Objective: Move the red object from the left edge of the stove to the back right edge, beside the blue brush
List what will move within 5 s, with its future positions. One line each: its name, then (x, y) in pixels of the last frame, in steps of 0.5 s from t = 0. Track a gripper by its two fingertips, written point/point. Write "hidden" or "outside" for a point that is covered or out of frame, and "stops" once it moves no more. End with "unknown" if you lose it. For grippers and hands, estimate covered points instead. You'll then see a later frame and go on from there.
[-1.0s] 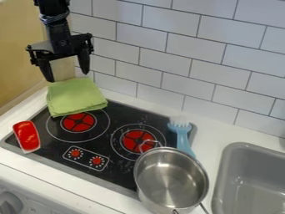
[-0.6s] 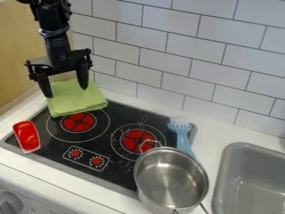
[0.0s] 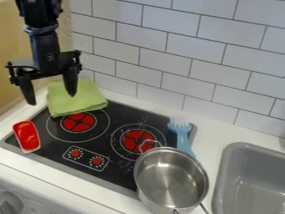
red and white toy sushi: (27, 137) (27, 137) (27, 137) (26, 137) (26, 137) (30, 135) (53, 123) (108, 91) (136, 90) (145, 103) (155, 117)
black robot gripper: (33, 105)/(73, 96) (3, 130)/(44, 121) (3, 138)/(38, 129) (10, 144)/(41, 136) (15, 148)/(41, 141) (19, 145)/(44, 138) (41, 132)/(68, 126) (96, 100)/(121, 96) (125, 98)/(148, 96) (134, 111)/(157, 111) (144, 124)/(165, 126)

